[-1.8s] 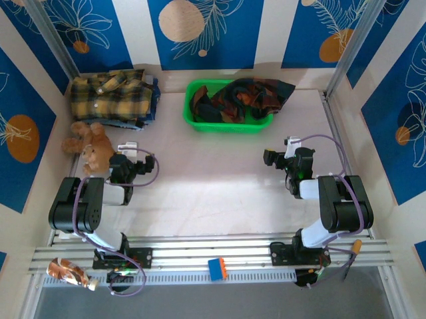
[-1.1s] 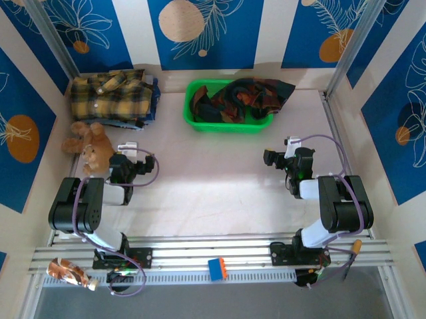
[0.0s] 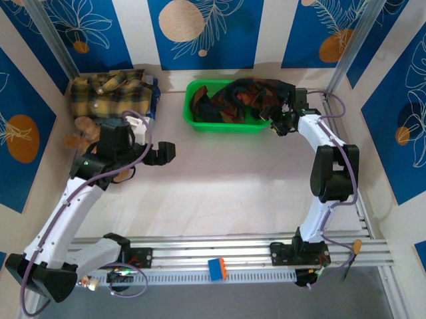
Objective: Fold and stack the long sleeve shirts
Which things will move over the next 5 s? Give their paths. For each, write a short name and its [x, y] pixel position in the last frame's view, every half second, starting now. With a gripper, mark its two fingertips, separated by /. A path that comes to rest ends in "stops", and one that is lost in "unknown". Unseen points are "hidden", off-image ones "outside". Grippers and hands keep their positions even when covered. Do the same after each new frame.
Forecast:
red and green plaid shirt: [241, 101] [235, 103] [232, 127] [228, 157] [221, 172] [209, 167] [197, 162] [189, 160] [187, 164] [190, 171] [210, 175]
green plastic basket: [228, 106] [224, 109] [221, 132] [219, 160] [228, 171] [253, 158] [279, 144] [294, 136] [294, 136] [310, 130] [323, 129]
robot's left gripper: [152, 145]/[174, 148] [168, 139]/[192, 143] [206, 133]/[227, 143] [210, 164]/[229, 175] [219, 161]/[219, 161] [163, 81]/[164, 82] [179, 146]/[180, 146] [177, 148]/[178, 148] [174, 152]/[175, 153] [178, 161]/[179, 161] [199, 151]/[214, 156]
robot's right gripper: [263, 117]/[272, 127] [257, 123]/[260, 128] [257, 161]/[260, 164] [262, 193]/[264, 195] [267, 191]/[269, 194] [295, 181]/[294, 185] [303, 168]/[297, 183] [261, 164]/[266, 170] [239, 147]/[243, 148] [260, 124]/[264, 126] [267, 119]/[279, 124]

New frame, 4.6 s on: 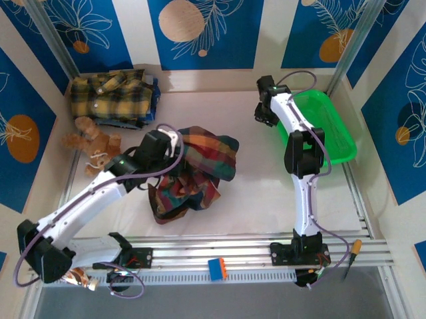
red and green plaid shirt: [191, 173] [214, 175] [213, 175] [213, 175] [216, 168] [224, 140] [227, 125] [215, 150] [203, 176] [199, 186] [198, 187]
green plastic basket: [313, 129] [326, 129] stops
robot's left gripper: [182, 161]/[183, 161] [195, 147]/[216, 151] [156, 176]/[177, 172] [155, 209]/[173, 200] [171, 193]/[171, 193] [162, 115]/[163, 115] [160, 78]/[161, 78] [154, 20]/[155, 20] [136, 131]/[147, 127] [127, 169]/[148, 158] [161, 178]/[182, 173]
robot's right gripper: [263, 121]/[268, 124] [262, 118]/[276, 124] [251, 151]/[267, 157] [230, 199]/[245, 200] [227, 205]/[232, 205] [242, 135]/[243, 135] [256, 99]/[257, 100] [284, 42]/[284, 42] [201, 199]/[207, 199] [229, 164]/[243, 169] [247, 160]/[259, 163]

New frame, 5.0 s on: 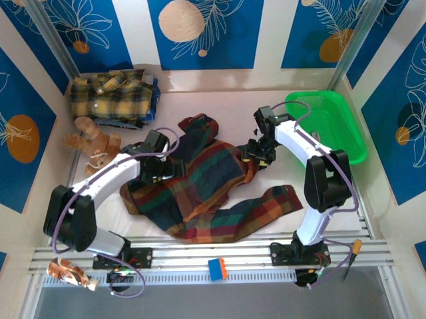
red and green plaid shirt: [198, 187] [200, 187] [204, 187] [204, 187] [204, 187] [204, 187] [211, 186] [214, 185] stops
robot's left gripper: [161, 178]/[182, 174] [168, 173]/[186, 167] [169, 162]/[188, 156] [162, 183]/[180, 176] [158, 188]/[176, 180] [155, 188]/[174, 181] [152, 185]/[172, 178] [182, 142]/[202, 139] [201, 141]/[218, 143] [200, 109]/[202, 109] [210, 123]/[225, 126]
robot's right gripper: [247, 160]/[259, 163] [267, 173]/[268, 173] [272, 194]/[285, 203] [249, 147]/[258, 150] [248, 166]/[256, 167] [263, 163]/[263, 163] [277, 148]/[280, 150] [253, 121]/[263, 125] [242, 150]/[252, 153] [247, 161]/[256, 164] [247, 162]/[257, 165]

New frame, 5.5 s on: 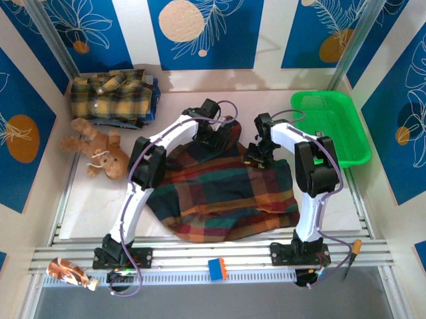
robot's left gripper: [209, 142]/[224, 147] [214, 142]/[215, 143] [188, 104]/[193, 104] [220, 133]/[234, 138] [219, 142]/[227, 147] [215, 137]/[216, 138] [174, 108]/[186, 106] [201, 146]/[211, 145] [192, 173]/[198, 170] stops
robot's right gripper: [247, 163]/[257, 167] [247, 164]/[257, 167] [248, 166]/[257, 170] [248, 167]/[257, 170] [248, 167]/[257, 170] [248, 167]/[257, 170] [247, 170]/[257, 173] [244, 132]/[253, 136] [225, 154]/[227, 155] [205, 163]/[205, 163] [195, 202]/[204, 200]

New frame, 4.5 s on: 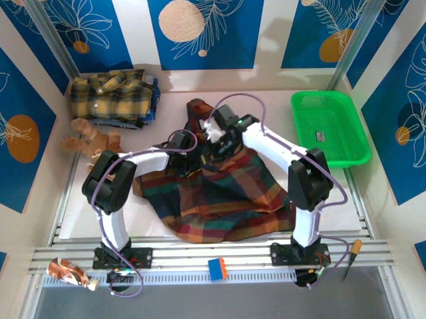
red and green plaid shirt: [208, 186] [211, 193] [210, 193] [210, 193] [211, 193] [212, 190] [214, 182] [215, 175] [220, 159] [220, 144] [220, 144]
robot's left gripper: [193, 173]/[198, 170] [193, 173]/[198, 170] [194, 173]/[198, 170] [194, 173]/[197, 170] [194, 173]/[197, 170] [193, 172]/[196, 170] [182, 165]/[190, 164] [163, 164]/[180, 160] [167, 167]/[181, 164] [169, 135]/[188, 130] [159, 166]/[178, 157]
robot's right gripper: [205, 162]/[206, 162] [195, 202]/[203, 201] [220, 154]/[229, 155] [222, 172]/[230, 174] [223, 186]/[229, 186] [243, 168]/[243, 168] [264, 112]/[265, 112] [262, 128]/[270, 130] [251, 162]/[255, 166] [247, 120]/[254, 125] [234, 192]/[247, 194]

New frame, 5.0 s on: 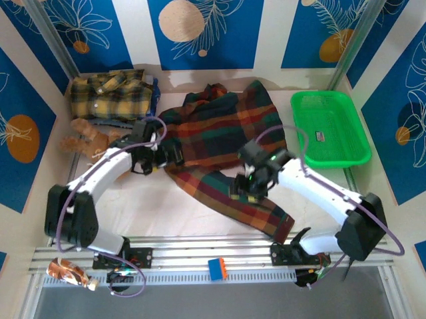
red and green plaid shirt: [220, 144] [220, 144] [219, 144] [219, 144] [217, 146] [215, 151] [215, 152] [214, 153] [213, 154] stops
robot's left gripper: [159, 167]/[178, 158] [165, 180]/[179, 170] [178, 192]/[189, 184] [183, 194]/[190, 190] [176, 192]/[176, 192] [168, 195]/[168, 195] [168, 194]/[168, 194] [168, 194]/[168, 194] [165, 197]/[165, 197] [161, 197]/[161, 197] [160, 179]/[160, 179]
robot's right gripper: [234, 194]/[247, 196] [256, 194]/[268, 198] [256, 163]/[267, 167] [261, 154]/[272, 158] [272, 155]/[282, 160] [275, 161]/[285, 167] [275, 171]/[284, 177] [276, 177]/[286, 184] [278, 183]/[284, 187] [283, 183]/[284, 184] [283, 177]/[284, 178]

